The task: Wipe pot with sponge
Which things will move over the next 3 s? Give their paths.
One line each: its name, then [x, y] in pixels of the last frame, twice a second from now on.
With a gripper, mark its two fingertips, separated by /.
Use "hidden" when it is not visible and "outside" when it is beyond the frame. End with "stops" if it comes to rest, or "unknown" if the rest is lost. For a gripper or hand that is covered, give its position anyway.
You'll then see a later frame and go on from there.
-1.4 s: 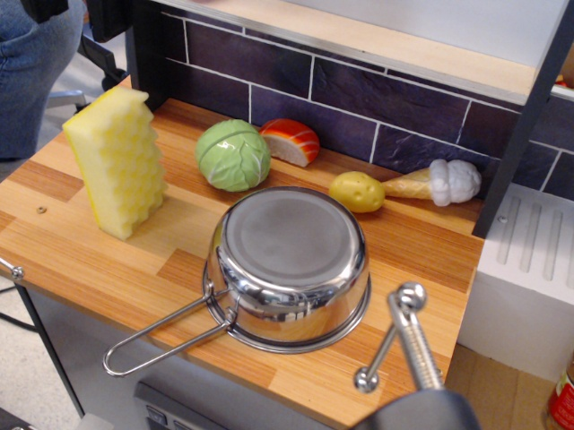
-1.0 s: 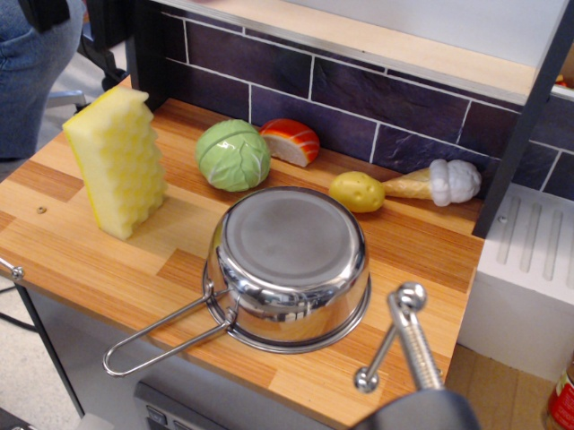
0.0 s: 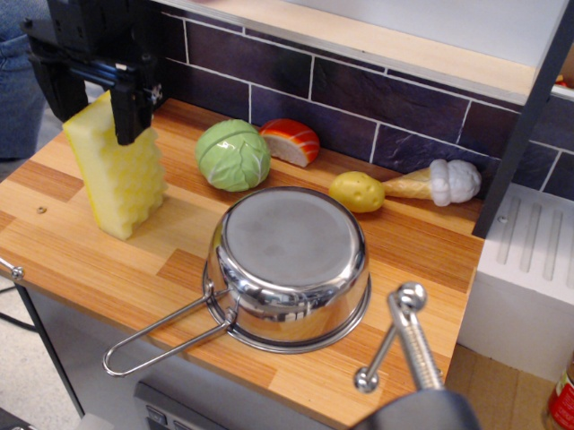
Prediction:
yellow sponge: [117, 161] [121, 165] [148, 171] [196, 177] [238, 185] [271, 195] [291, 201]
steel pot with wire handle: [285, 271] [285, 271] [285, 271] [285, 271] [291, 272] [305, 274] [313, 276]
black robot gripper: [73, 121]/[127, 142] [83, 140]/[131, 161] [115, 140]/[148, 157] [173, 147]/[205, 163] [230, 162]/[261, 177] [285, 188]/[316, 204] [318, 204]/[349, 219]

